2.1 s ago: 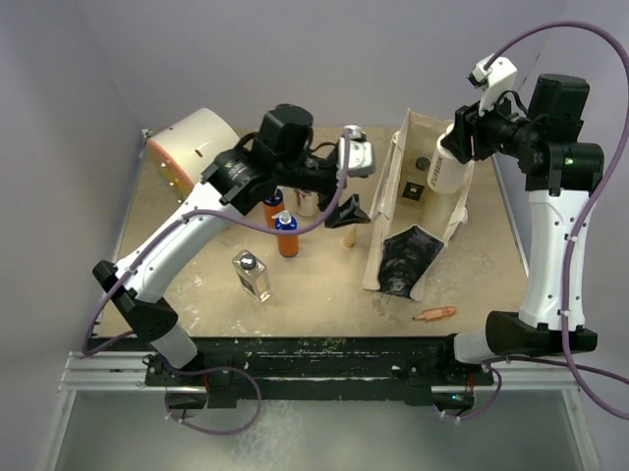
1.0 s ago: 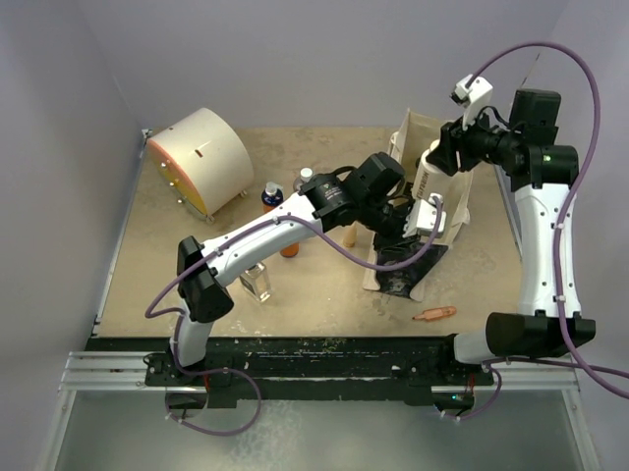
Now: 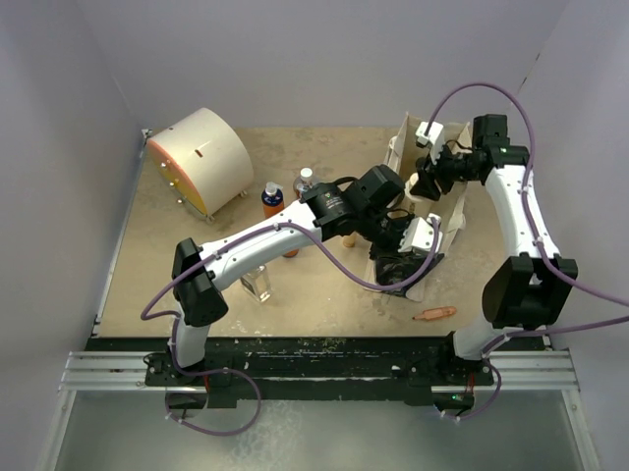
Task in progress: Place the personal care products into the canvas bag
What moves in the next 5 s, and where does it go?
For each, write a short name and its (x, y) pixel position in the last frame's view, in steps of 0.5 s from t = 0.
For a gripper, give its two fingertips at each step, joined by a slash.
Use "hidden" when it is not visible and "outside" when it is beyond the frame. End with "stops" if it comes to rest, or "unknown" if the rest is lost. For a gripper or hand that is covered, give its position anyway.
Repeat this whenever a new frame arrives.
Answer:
robot's left gripper: (411, 260)/(410, 263) (409, 263)/(408, 266) (408, 266)/(407, 269) (409, 266)/(407, 270) (410, 264)/(406, 275) stops
robot's right gripper: (410, 190)/(417, 176) (409, 193)/(414, 178) (409, 192)/(414, 177) (412, 193)/(417, 179) (414, 194)/(419, 180) (415, 190)/(421, 172) (415, 186)/(422, 165) (419, 159)/(434, 138) (423, 151)/(442, 131) (427, 145)/(450, 126) (427, 145)/(451, 127)

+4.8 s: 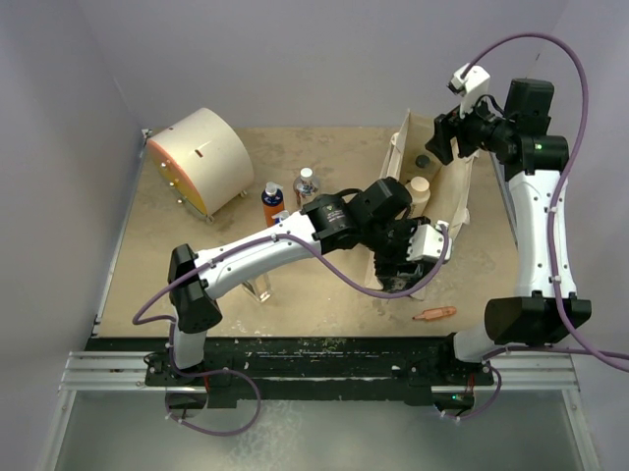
robot's left gripper: (415, 251)/(410, 278) (414, 240)/(409, 274) (406, 225)/(400, 268) (390, 210)/(386, 255) (358, 176)/(360, 222) (321, 152)/(331, 196) (296, 142)/(311, 184) (271, 135)/(291, 175) (228, 136)/(256, 168) (195, 142)/(229, 164) (194, 143)/(229, 165)
robot's right gripper: (427, 144)/(451, 126) (428, 143)/(453, 125) (422, 136)/(449, 117) (423, 131)/(451, 112) (420, 131)/(447, 112) (410, 132)/(437, 112) (409, 138)/(441, 113) (401, 153)/(432, 121) (366, 180)/(385, 142) (324, 196)/(336, 158) (304, 181)/(321, 152)

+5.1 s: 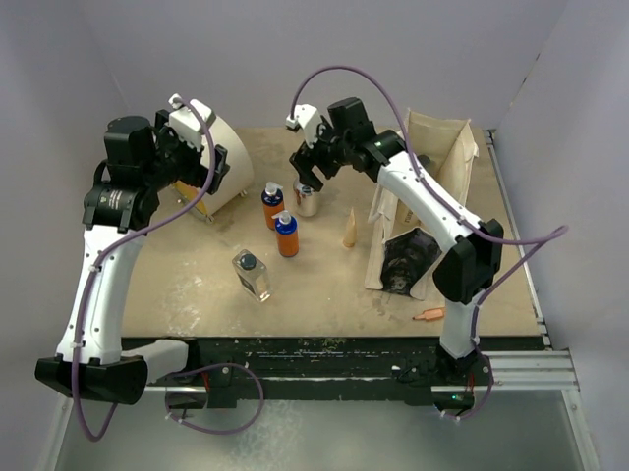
silver bottle with white cap: (307, 193) (307, 193) (307, 193) (306, 194) (306, 194) (308, 197) (315, 176) (332, 158) (362, 147) (429, 157) (440, 169)
robot's left gripper: (194, 143)/(228, 165) (193, 144)/(228, 167) (194, 147)/(229, 170) (195, 148)/(229, 172) (195, 148)/(229, 172) (198, 149)/(231, 174) (208, 153)/(238, 179) (228, 161)/(254, 189) (256, 170)/(275, 202) (317, 175)/(324, 214) (409, 208)/(404, 250)
robot's right gripper: (301, 181)/(318, 155) (298, 186)/(313, 167) (297, 185)/(308, 171) (298, 183)/(307, 173) (298, 184)/(307, 174) (301, 184)/(307, 177) (310, 165)/(317, 157) (325, 136)/(332, 125) (357, 124)/(366, 112) (428, 119)/(441, 110) (437, 138)/(449, 131)

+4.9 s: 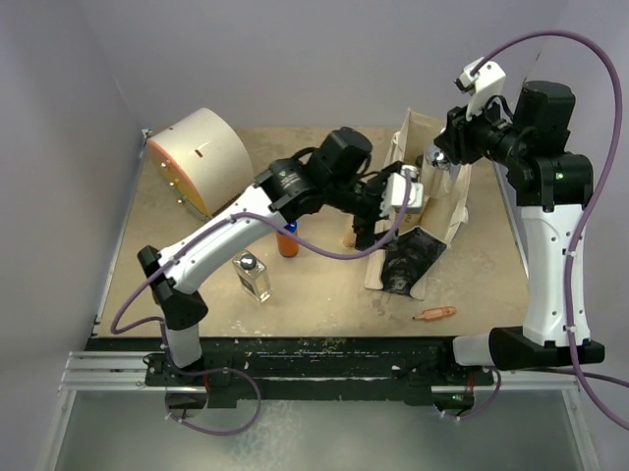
silver bottle with white cap: (440, 168) (437, 175) (433, 187) (423, 196) (416, 207) (415, 216) hidden hidden hidden hidden hidden
robot's left gripper: (402, 205)/(398, 247) (423, 230)/(417, 264) (419, 268)/(416, 275) (412, 276)/(410, 279) (409, 274)/(409, 274) (405, 271)/(405, 271) (403, 272)/(403, 272) (404, 273)/(404, 273) (405, 272)/(405, 272) (413, 273)/(413, 273) (414, 272)/(414, 272)
robot's right gripper: (437, 137)/(449, 130) (437, 143)/(448, 136) (434, 155)/(445, 147) (422, 172)/(431, 165) (414, 191)/(421, 184) (414, 201)/(421, 193) (410, 212)/(416, 205) stops

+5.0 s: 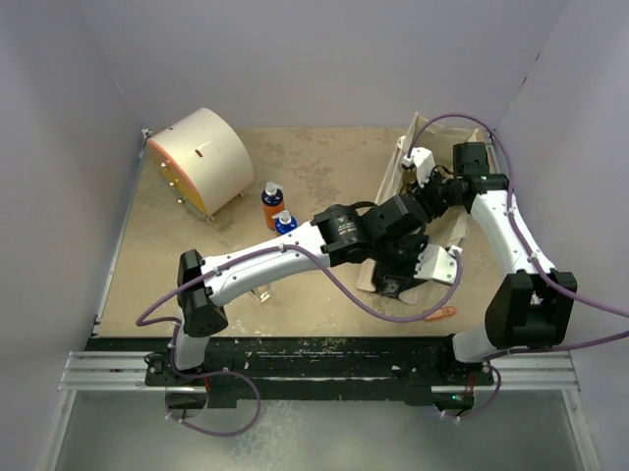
robot's left gripper: (414, 272)/(414, 272) (417, 268)/(417, 268) (419, 264)/(416, 276) (415, 247)/(408, 284) (361, 185)/(361, 231) (237, 131)/(265, 161) (162, 120)/(203, 133) (155, 119)/(197, 130) (150, 119)/(193, 131) (147, 121)/(190, 132) (162, 121)/(202, 136)
robot's right gripper: (411, 213)/(419, 204) (413, 198)/(425, 183) (415, 192)/(433, 173) (416, 168)/(437, 149) (387, 161)/(405, 137) (340, 167)/(351, 140) (272, 229)/(275, 201) (234, 279)/(241, 245) (239, 280)/(249, 247) (244, 285)/(251, 263) (251, 284)/(256, 266)

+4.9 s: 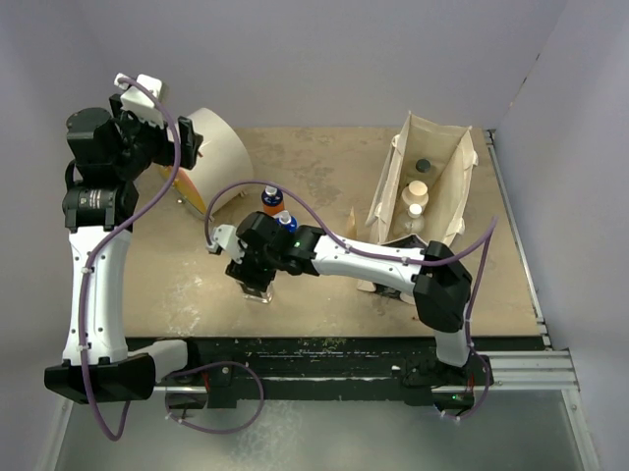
clear square bottle: (255, 280) (280, 249) (309, 197) (393, 147) (440, 167) (439, 174) (434, 181) (428, 190) (423, 202) (418, 216) hidden
robot's left gripper: (160, 121)/(201, 135) (178, 128)/(214, 144) (196, 132)/(228, 150) (236, 140)/(261, 164) (310, 158)/(322, 193) (384, 199)/(382, 240) (413, 240)/(409, 266) (409, 271)/(409, 271) stops
robot's right gripper: (248, 283)/(254, 265) (261, 268)/(263, 248) (304, 201)/(309, 177) (393, 150)/(408, 129) (440, 166)/(457, 150) (439, 176)/(454, 160) (434, 181)/(448, 166) (427, 191)/(439, 176) (420, 207)/(426, 191) (411, 221)/(415, 206) (407, 229)/(411, 215)

